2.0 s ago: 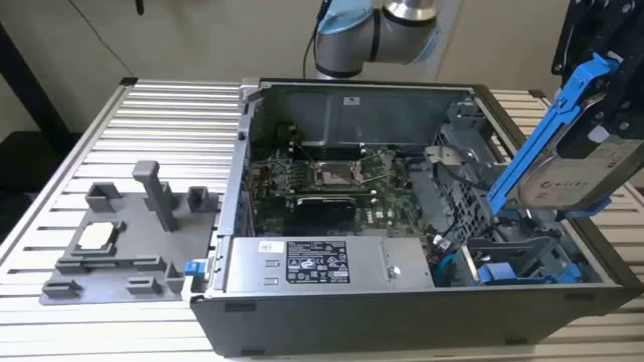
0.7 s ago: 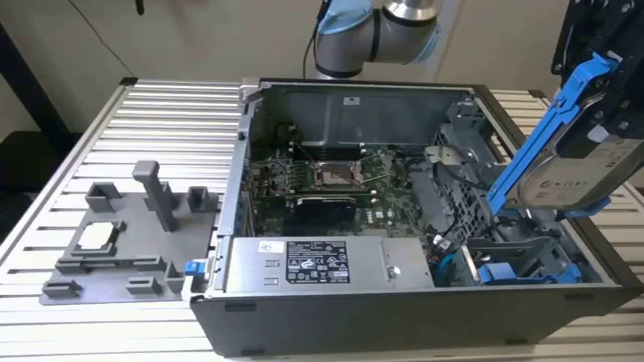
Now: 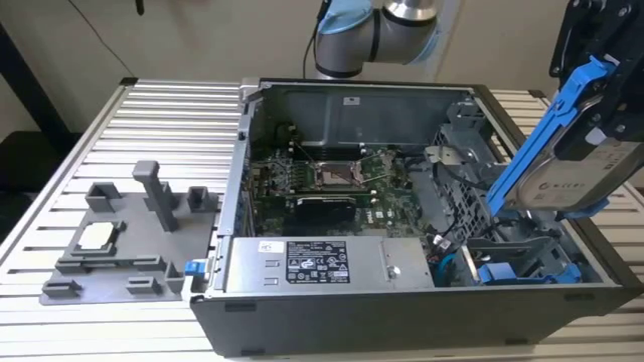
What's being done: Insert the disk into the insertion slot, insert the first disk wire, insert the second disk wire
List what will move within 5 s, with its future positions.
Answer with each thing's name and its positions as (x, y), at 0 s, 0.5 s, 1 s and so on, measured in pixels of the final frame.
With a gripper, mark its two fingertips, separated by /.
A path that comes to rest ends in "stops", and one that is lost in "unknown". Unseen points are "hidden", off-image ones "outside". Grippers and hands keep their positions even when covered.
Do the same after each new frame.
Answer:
hard disk in blue caddy: (589, 150) (585, 154) (581, 159) (578, 163) (574, 168) (570, 173) (567, 177) (564, 181) (562, 184) (559, 187) (557, 190)
gripper: (546, 147)/(561, 165) (543, 151)/(557, 170) (540, 155)/(554, 174) (537, 159)/(551, 178) (534, 163)/(547, 182) (531, 167)/(544, 185) (529, 171)/(541, 189) (526, 175)/(538, 193) (523, 179)/(535, 197) (521, 181)/(533, 200) (520, 184)/(531, 202)

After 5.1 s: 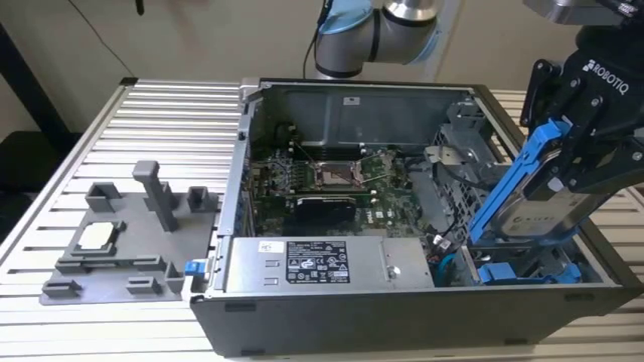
hard disk in blue caddy: (556, 191) (555, 194) (553, 197) (551, 201) (550, 204) (549, 207) (548, 210) (547, 213) (545, 218) (542, 224) (538, 231)
gripper: (520, 184)/(531, 202) (519, 187)/(531, 205) (519, 190)/(530, 208) (517, 193)/(529, 211) (517, 196)/(528, 214) (516, 198)/(527, 216) (517, 201)/(528, 219) (517, 205)/(528, 223) (515, 209)/(526, 227) (511, 214)/(522, 232) (507, 219)/(517, 237)

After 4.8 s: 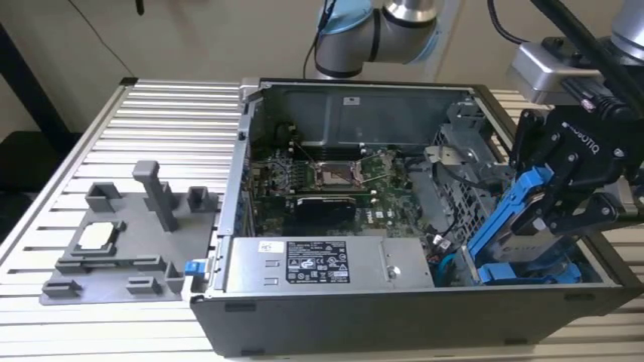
hard disk in blue caddy: (539, 228) (536, 234) (533, 238) (531, 241) (529, 243) (528, 245) (522, 253) (513, 264) stops
gripper: (509, 217)/(519, 235) (505, 222)/(515, 240) (501, 227)/(511, 244) (498, 231)/(507, 248) (497, 232)/(507, 249) (497, 232)/(506, 249) (497, 230)/(508, 251) (495, 226)/(510, 254) (498, 222)/(513, 251) (501, 218)/(517, 247) (504, 216)/(520, 245)

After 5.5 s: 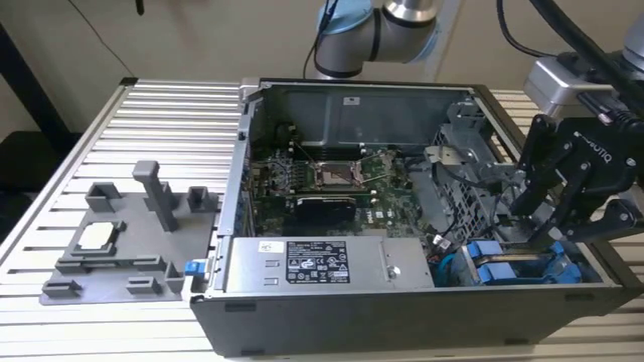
gripper: (517, 216)/(534, 244) (532, 215)/(550, 243) (544, 215)/(563, 243) (552, 214)/(571, 242) (560, 214)/(580, 242) (570, 214)/(590, 241) (574, 212)/(595, 240) (570, 207)/(590, 234) (565, 201)/(586, 227) stops

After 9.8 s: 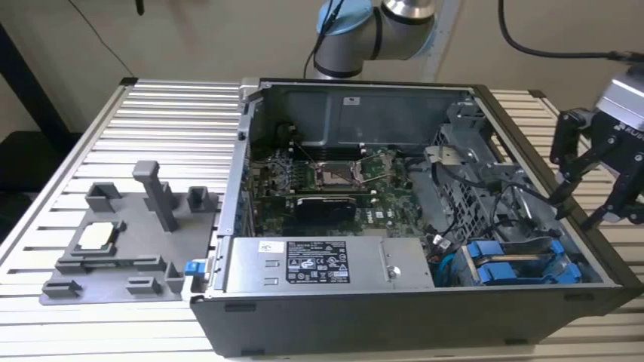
gripper: (553, 202)/(581, 226) (552, 202)/(579, 226) (551, 201)/(577, 224) (557, 207)/(570, 219) (560, 210)/(566, 216) (559, 210)/(566, 216) (554, 213)/(560, 219) (549, 214)/(556, 220) (548, 215)/(554, 221) stops

